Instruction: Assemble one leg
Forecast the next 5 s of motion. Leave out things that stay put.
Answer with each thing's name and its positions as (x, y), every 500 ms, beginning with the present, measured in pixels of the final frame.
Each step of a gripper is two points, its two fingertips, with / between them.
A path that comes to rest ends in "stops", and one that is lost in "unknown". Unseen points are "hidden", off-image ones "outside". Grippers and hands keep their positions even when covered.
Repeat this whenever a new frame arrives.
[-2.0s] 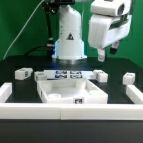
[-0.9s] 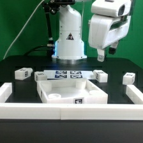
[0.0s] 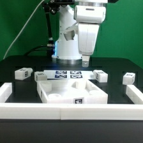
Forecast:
white square tabletop: (71, 92) (71, 92) (71, 92) (71, 92) (68, 91) (68, 91) (82, 92) (99, 96) (107, 97) stops
gripper: (85, 65)/(86, 60) (73, 73)/(68, 67) (68, 82)/(62, 75) (68, 86)/(64, 78) (66, 82)/(65, 81) (66, 82)/(65, 81) (78, 83)/(78, 82) (96, 86)/(96, 85) (105, 87)/(105, 87) (106, 90)/(103, 84) (106, 91)/(103, 83)

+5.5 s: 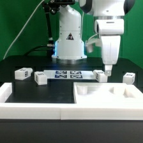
gripper: (108, 75)/(106, 70) (106, 73)/(109, 68) (101, 73)/(115, 69) (100, 72)/(119, 70) (110, 71)/(130, 71) (113, 71)/(132, 71) (115, 72)/(134, 72) (114, 72)/(134, 73) (118, 76)/(137, 77) (118, 78)/(137, 79) (123, 78)/(131, 79)

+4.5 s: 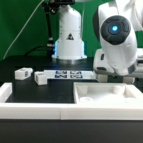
white table leg with tags: (129, 78) (127, 78) (125, 76) (124, 68) (122, 62) (118, 61) (118, 59) (122, 58) (123, 62) (125, 66) (128, 70)
gripper: (118, 78)/(137, 79) (123, 78)/(131, 79) (122, 77)/(130, 77) (118, 58)/(126, 58) (113, 67)/(122, 66) (106, 55)/(115, 54) (115, 53)/(125, 52) (119, 49)/(128, 48) (118, 53)/(127, 53) (116, 58)/(126, 57) (121, 61)/(132, 60)

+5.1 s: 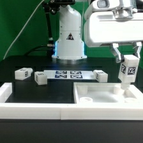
white table leg with tags: (128, 71) (135, 78) (135, 81) (133, 86) stops
gripper: (123, 62)/(134, 61) (130, 68)/(141, 67) (130, 71)/(140, 70) (127, 76)/(137, 75) (126, 76)/(137, 75) (120, 78)/(142, 76) (120, 77)/(142, 75) (121, 78)/outside (125, 77)/outside (118, 79)/(142, 74) (123, 78)/outside

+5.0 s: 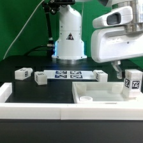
gripper: (123, 78)/outside (129, 77)/(140, 75) (127, 76)/(140, 75) (127, 76)/(139, 77) (130, 76)/(138, 77) (122, 76)/outside (120, 78)/outside (122, 79)/(142, 77) (127, 78)/(138, 77) (126, 78)/(138, 78) (131, 77)/(139, 79)

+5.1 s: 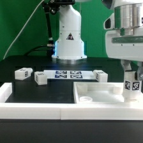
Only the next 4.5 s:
gripper: (130, 77)/(137, 79) (127, 77)/(141, 80) (121, 77)/outside (118, 81)/outside (123, 82)/(140, 81) (125, 82)/(137, 82) (129, 81)/(140, 83) (134, 81)/(139, 84) (130, 80)/(142, 85) (124, 79)/outside

